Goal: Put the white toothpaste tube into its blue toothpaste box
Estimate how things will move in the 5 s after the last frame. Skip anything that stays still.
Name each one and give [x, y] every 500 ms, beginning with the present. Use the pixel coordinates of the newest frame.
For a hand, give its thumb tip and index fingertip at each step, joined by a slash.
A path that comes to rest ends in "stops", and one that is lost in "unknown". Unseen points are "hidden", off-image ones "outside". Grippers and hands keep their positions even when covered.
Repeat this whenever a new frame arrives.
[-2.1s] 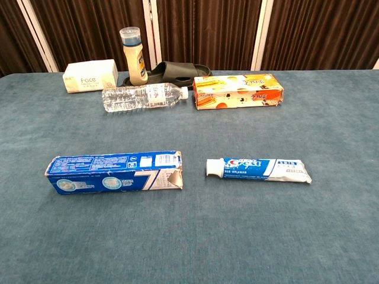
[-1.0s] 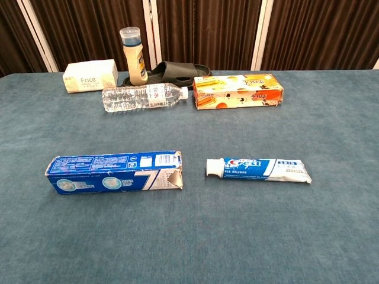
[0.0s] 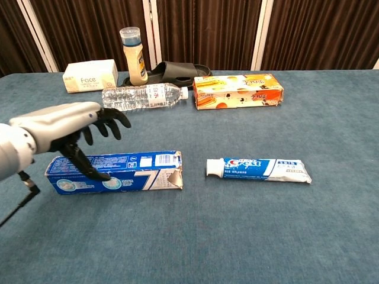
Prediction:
blue toothpaste box: [115, 173] [114, 179] [103, 162] [60, 109] [23, 50] [15, 21] [11, 13] [11, 13] [11, 14] [14, 21] [30, 44]
white and blue toothpaste tube: [259, 170] [259, 170] [259, 170] [259, 170] [259, 170] [259, 170] [259, 170] [260, 171] [262, 171] [270, 151] [288, 82]
left robot hand: [108, 178]/[129, 126] [124, 199]/[140, 155] [123, 177]/[132, 136] [72, 128]/[73, 80] [17, 80]/[12, 23] [4, 60]/[0, 0] outside outside outside outside [30, 69]/[19, 10]
right robot hand: outside outside outside outside outside [321, 162]/[290, 112] [277, 177]/[253, 131] [273, 181]/[255, 147] [274, 182]/[262, 161] [279, 160]/[272, 141] [302, 95]/[293, 71]

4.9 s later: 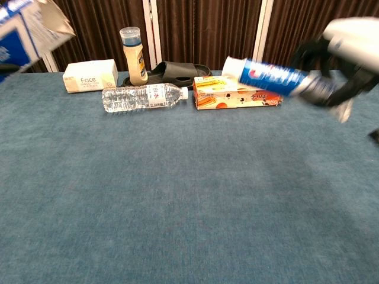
blue toothpaste box: [21, 41] [62, 57] [95, 53] [120, 35] [144, 31] [167, 26] [183, 25] [203, 27] [219, 25] [225, 21] [230, 18]
left robot hand: [18, 68]/[4, 7] [78, 73]/[76, 19] [115, 67]/[115, 13] [141, 42]/[138, 0] [166, 37]/[162, 0] [192, 32]/[185, 0] [210, 29]/[201, 0] [229, 32]/[219, 0] [243, 30]/[233, 0] [255, 23]/[241, 0] [266, 15]/[251, 0]

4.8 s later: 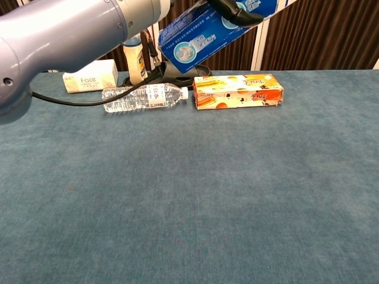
blue toothpaste box: [229, 19] [231, 17] [235, 18] [238, 20] [248, 24] [256, 27] [262, 26] [267, 25] [268, 24] [272, 25] [237, 27]
left robot hand: [262, 18]/[248, 0] [270, 11]/[256, 0] [279, 4]/[265, 0] [284, 1]/[271, 0] [296, 2]/[278, 0] [305, 2]/[285, 0] [311, 1]/[290, 0] [313, 0]/[293, 0] outside outside [258, 7]/[240, 0]

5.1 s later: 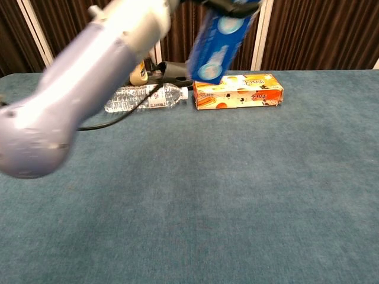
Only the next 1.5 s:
blue toothpaste box: [228, 28] [131, 96] [99, 159] [111, 171]
left robot hand: [258, 7]/[240, 0] [144, 112]/[147, 63] [108, 170]/[127, 125] [78, 115]/[98, 50]

